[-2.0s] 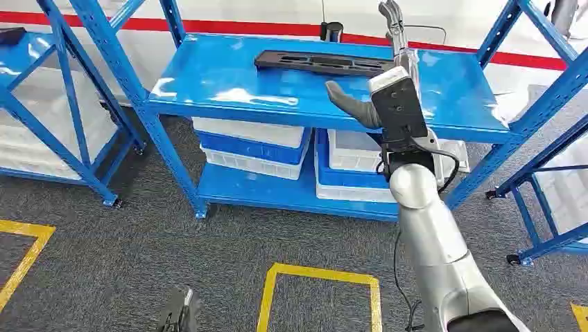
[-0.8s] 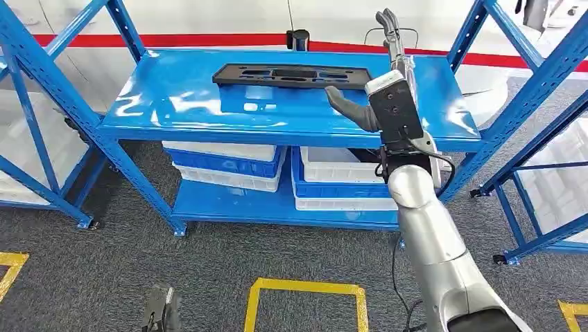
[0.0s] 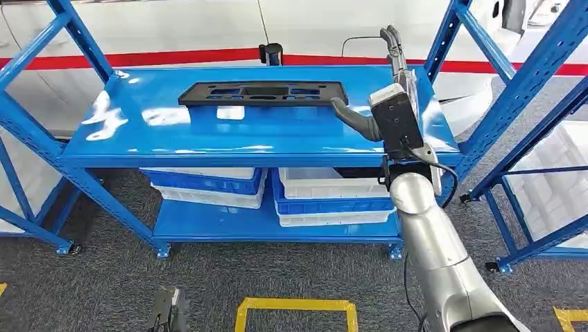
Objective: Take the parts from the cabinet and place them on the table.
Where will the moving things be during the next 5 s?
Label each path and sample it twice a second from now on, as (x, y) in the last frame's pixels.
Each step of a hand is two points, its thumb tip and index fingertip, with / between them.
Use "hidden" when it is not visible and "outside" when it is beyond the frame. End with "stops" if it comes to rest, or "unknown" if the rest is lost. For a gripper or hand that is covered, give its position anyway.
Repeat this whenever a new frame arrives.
black plastic license plate bracket: (264, 94) (263, 103) (248, 116) (247, 129) (242, 144) (254, 148) (259, 149) (258, 150) (260, 152) (259, 132) (256, 108)
right robot hand: (334, 100)/(382, 31) (334, 103)/(380, 36) (329, 105)/(375, 38) (319, 110)/(361, 40) (282, 147)/(305, 76) (250, 193)/(252, 127) (270, 197)/(265, 142) (302, 182)/(300, 140) (321, 172)/(322, 145) (332, 164)/(334, 144) (336, 158)/(338, 140)
left robot hand: (162, 291)/(183, 298) (161, 291)/(182, 298) (162, 294)/(186, 304) (156, 300)/(178, 311) outside outside outside outside outside outside outside

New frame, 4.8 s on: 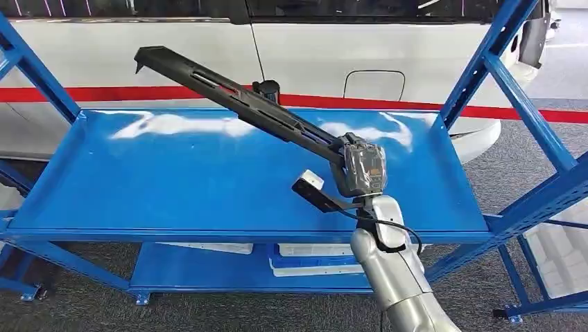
black plastic license plate bracket: (257, 110) (253, 105) (251, 80) (378, 53) (428, 57) (368, 77) (308, 96) (247, 118) (274, 119) (307, 131) (352, 128)
right robot hand: (335, 159)/(338, 140) (337, 158)/(338, 139) (351, 153)/(351, 130) (379, 147)/(387, 132) (382, 150)/(395, 140) (363, 157)/(376, 143) (345, 165)/(356, 147) (325, 172)/(325, 148) (338, 179)/(344, 156) (356, 194)/(368, 173) (367, 199)/(383, 183)

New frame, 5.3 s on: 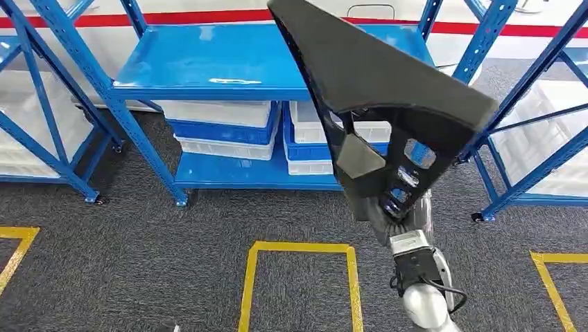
black plastic license plate bracket: (380, 123) (464, 110) (461, 108) (470, 95) (476, 91) (481, 91) (483, 90) (482, 90) (487, 101) (487, 112) (496, 117)
right robot hand: (372, 200)/(390, 188) (391, 181)/(413, 183) (387, 172)/(409, 179) (393, 161)/(415, 166) (397, 153)/(418, 160) (400, 150)/(420, 160) (401, 149)/(420, 158) (400, 146)/(419, 156) (403, 150)/(422, 160) (408, 146)/(424, 160) (413, 144)/(428, 160)

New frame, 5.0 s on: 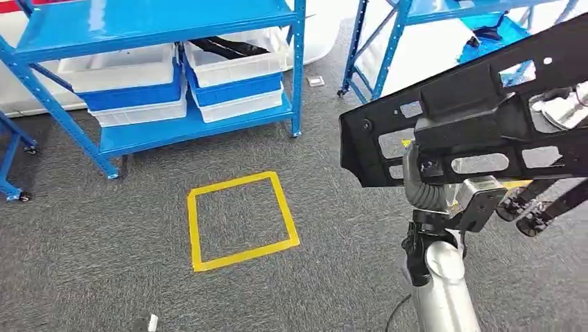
black plastic license plate bracket: (496, 117) (501, 123) (505, 128) (522, 92) (514, 96) (512, 94) (500, 107) (499, 114) (504, 123) (510, 133) (475, 140)
right robot hand: (413, 144)/(428, 160) (419, 151)/(434, 159) (425, 159)/(439, 158) (492, 151)/(511, 138) (537, 151)/(549, 119) (537, 154)/(549, 120) (533, 166)/(542, 126) (534, 180)/(544, 137) (537, 184)/(553, 139) (540, 188)/(562, 141) (528, 186)/(540, 131)

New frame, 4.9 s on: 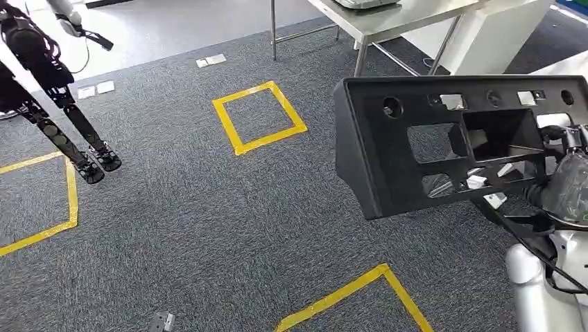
black plastic license plate bracket: (478, 142) (462, 131) (437, 128) (422, 128) (413, 127) (426, 127) (439, 127) (445, 127) (451, 125) (449, 125) (449, 129)
right robot hand: (530, 188)/(542, 133) (517, 178)/(530, 122) (485, 173)/(501, 117) (478, 174)/(488, 119) (472, 176)/(481, 119) (484, 176)/(495, 120) (493, 179)/(506, 120) (497, 180)/(510, 120) (501, 179)/(514, 120) (499, 178)/(510, 121) (499, 179)/(510, 123)

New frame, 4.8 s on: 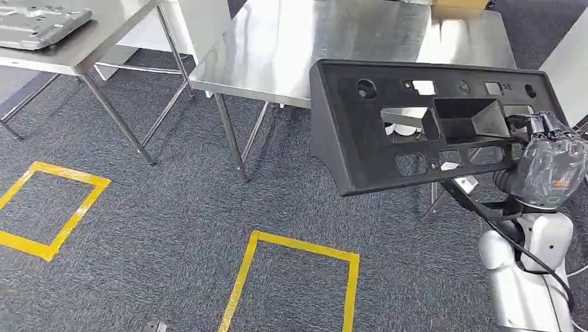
black plastic license plate bracket: (447, 124) (450, 136) (454, 143) (458, 150) (459, 157) (460, 164) (460, 168) (460, 161) (461, 162) (456, 168) (448, 172)
right robot hand: (497, 176)/(508, 119) (503, 183)/(512, 127) (506, 191)/(516, 135) (509, 198)/(521, 143) (512, 205)/(523, 151) (514, 213)/(525, 158) (514, 218)/(524, 164) (507, 214)/(514, 165) (497, 205)/(506, 172) (483, 202)/(494, 179) (469, 203)/(481, 181)

